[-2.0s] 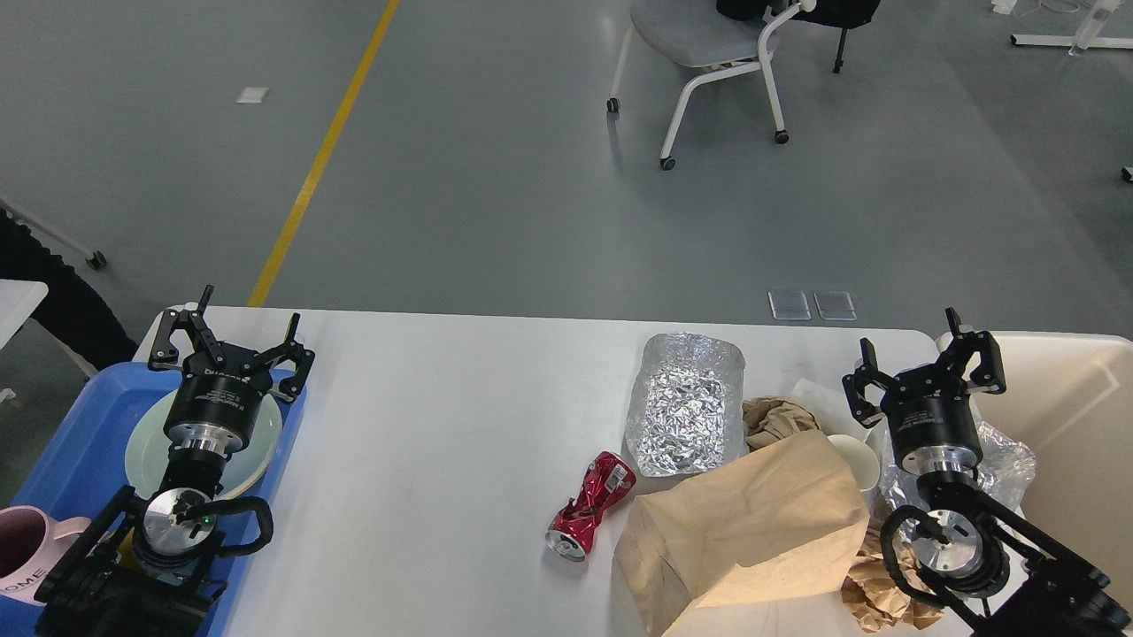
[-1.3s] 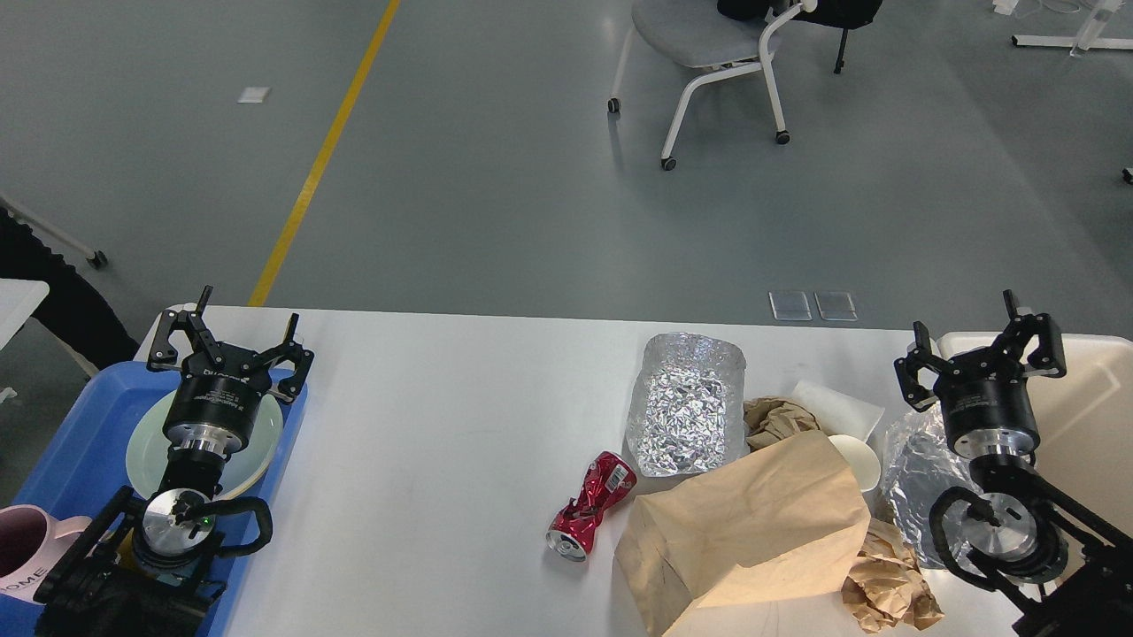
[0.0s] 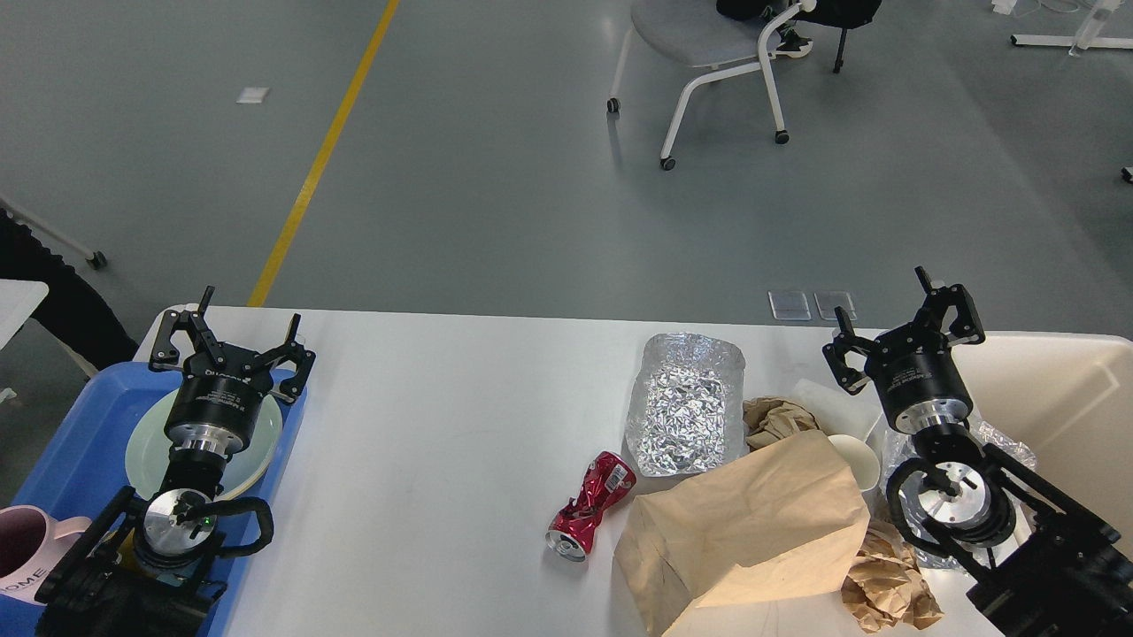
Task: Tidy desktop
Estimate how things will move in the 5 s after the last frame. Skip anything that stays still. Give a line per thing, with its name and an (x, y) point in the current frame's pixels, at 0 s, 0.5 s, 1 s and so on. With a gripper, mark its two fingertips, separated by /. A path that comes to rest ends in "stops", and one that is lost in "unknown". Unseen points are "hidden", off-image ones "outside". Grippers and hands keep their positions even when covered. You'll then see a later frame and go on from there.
large brown paper bag: (742, 529) (742, 529) (742, 529) (742, 529) (742, 529) (742, 529) (742, 529) (742, 529) (740, 541) (737, 563) (731, 580)
robot's right gripper: (918, 269)/(846, 306) (917, 238)/(849, 283) (837, 181)/(834, 248) (732, 220)/(778, 271) (732, 306)/(833, 304) (746, 302)/(854, 322) (721, 382)/(813, 426) (709, 507)/(789, 566) (693, 521)/(748, 592) (694, 556)/(737, 614) (706, 600)/(706, 600)

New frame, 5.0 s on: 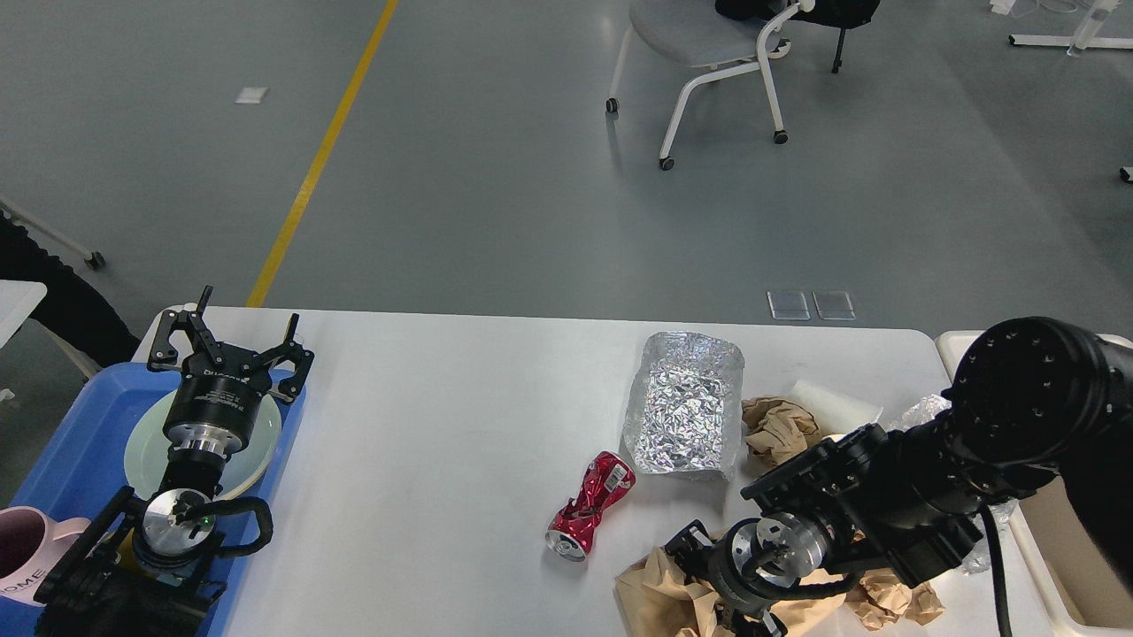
large brown paper bag: (731, 580) (731, 576) (750, 507) (813, 389) (919, 352) (1072, 365) (1110, 466) (1103, 517) (1093, 563) (1068, 519) (1045, 504)
robot's right gripper: (706, 599)/(706, 599) (707, 601)/(707, 601) (726, 533)/(726, 533) (800, 411)/(800, 411) (915, 338)/(915, 338) outside outside outside (1090, 539)/outside (1095, 521)/outside (1115, 446)/outside

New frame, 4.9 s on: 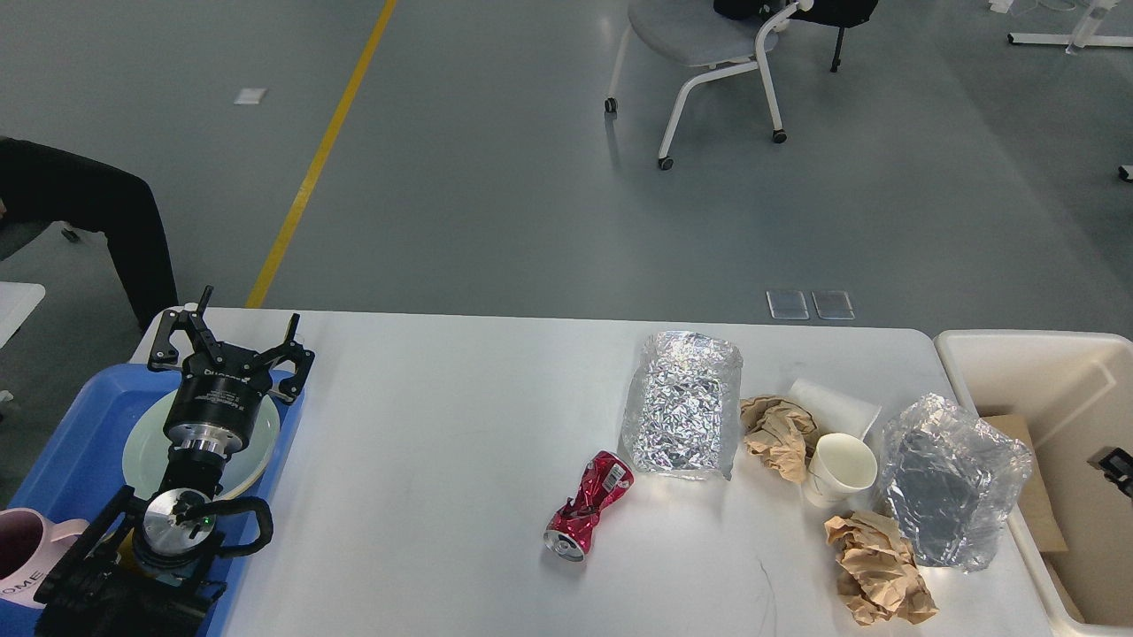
shiny rectangular foil tray: (683, 405) (683, 405) (683, 405) (683, 405) (683, 405) (683, 405) (683, 405) (682, 400) (676, 376) (670, 352) (707, 299)
robot's right gripper: (1128, 476)/outside (993, 345)/(1082, 378) (875, 279)/(990, 290) (815, 324)/(933, 328) (742, 348)/(833, 379) (686, 398)/(729, 465) (676, 427)/(700, 493) (670, 448)/(681, 489) (680, 477)/(680, 477) (684, 447)/(684, 447) (750, 371)/(750, 371)

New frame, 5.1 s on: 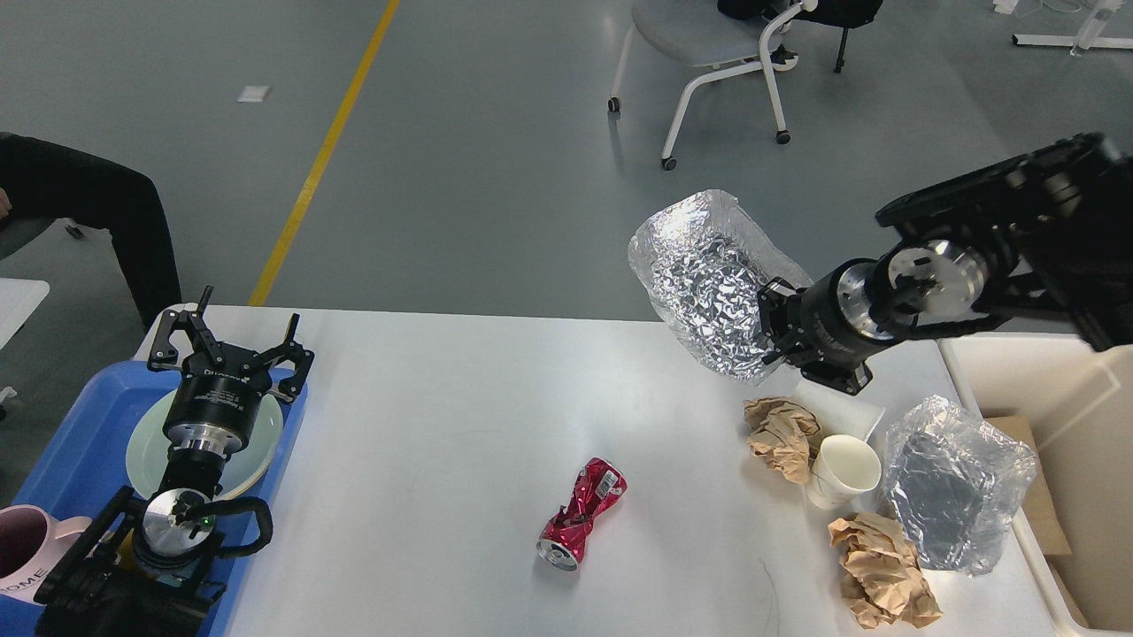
shiny rectangular foil tray: (720, 285) (845, 325) (1013, 291) (1115, 386) (1108, 487) (1069, 511) (1057, 527) hidden hidden hidden hidden
robot's right gripper: (776, 354)/(776, 354) (963, 372)/(963, 372) (1117, 359)/(1117, 359) outside outside (1131, 581)/(1131, 581) (1119, 537)/outside outside (1052, 350)/(1131, 395) (899, 295)/(1002, 306) (905, 357)/(1025, 364)

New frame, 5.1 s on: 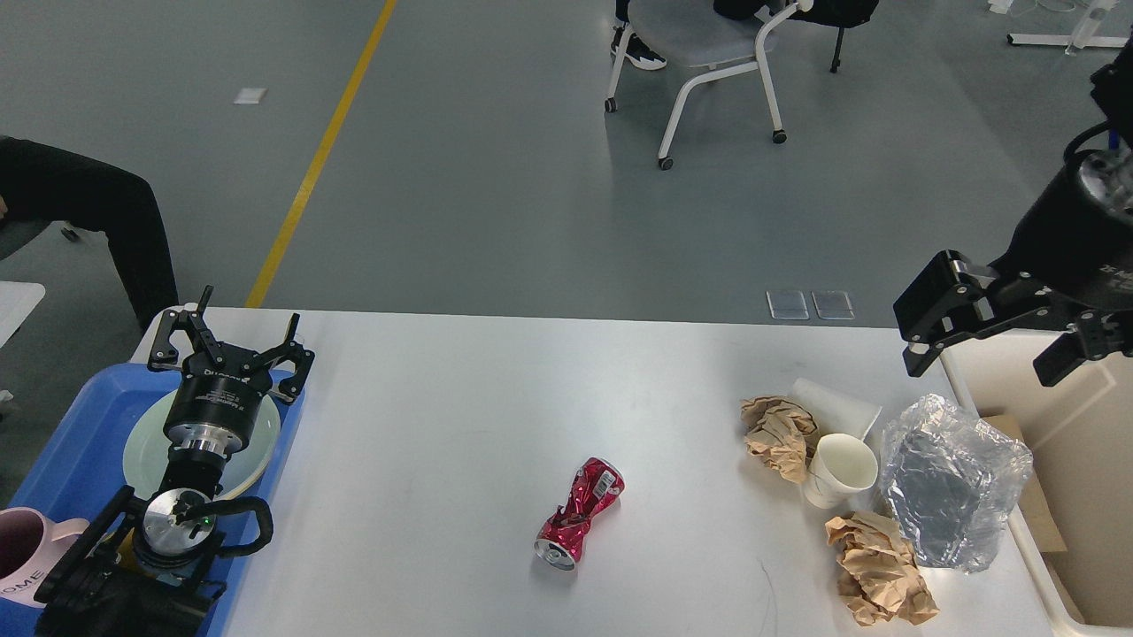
crumpled grey foil container: (954, 483) (954, 483) (954, 483) (953, 484) (954, 486) (970, 471) (1001, 438) (1059, 402) (1121, 403) (1122, 452) (1105, 516)
robot's right gripper: (913, 360)/(1033, 369) (1028, 414)/outside (992, 483)/(1074, 529) (963, 489)/(1035, 530) (982, 527)/(982, 527) (989, 529)/(989, 529) (1048, 469)/(1048, 469) (1130, 457)/(1130, 457) outside outside outside

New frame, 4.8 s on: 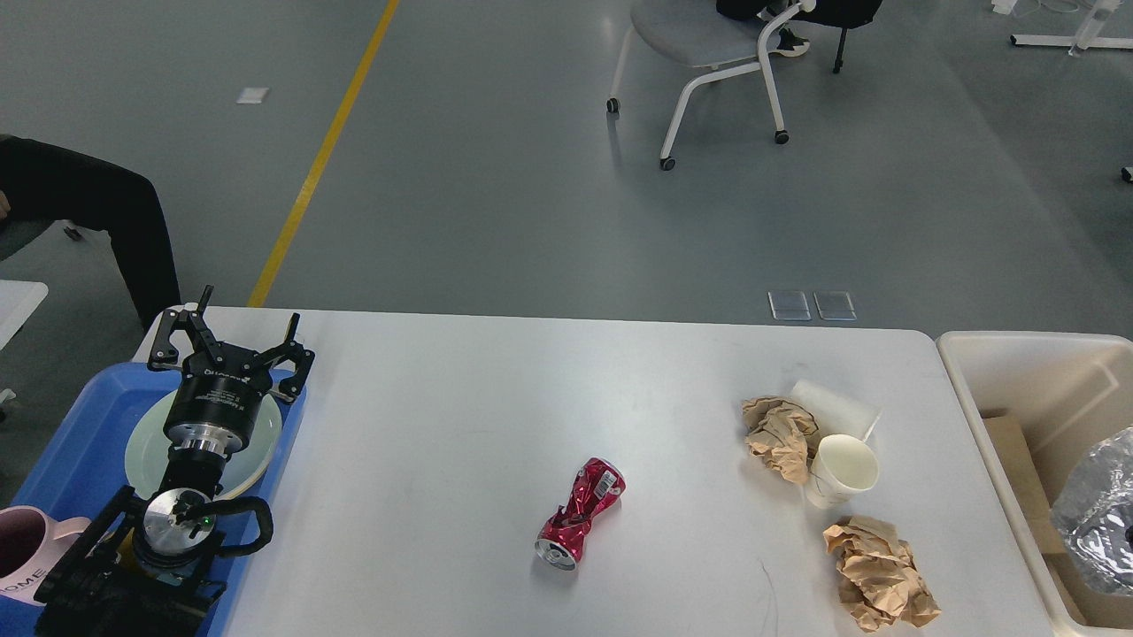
crumpled grey foil container: (1110, 513) (1095, 524) (1075, 546) (1079, 568) stops
robot's right gripper: outside outside outside outside (1003, 328)/(1092, 365) (867, 312)/(972, 315) (871, 336)/(978, 355) (892, 356)/(990, 392) (889, 491)/(969, 538) (857, 539)/(932, 586) (838, 558)/(896, 598)

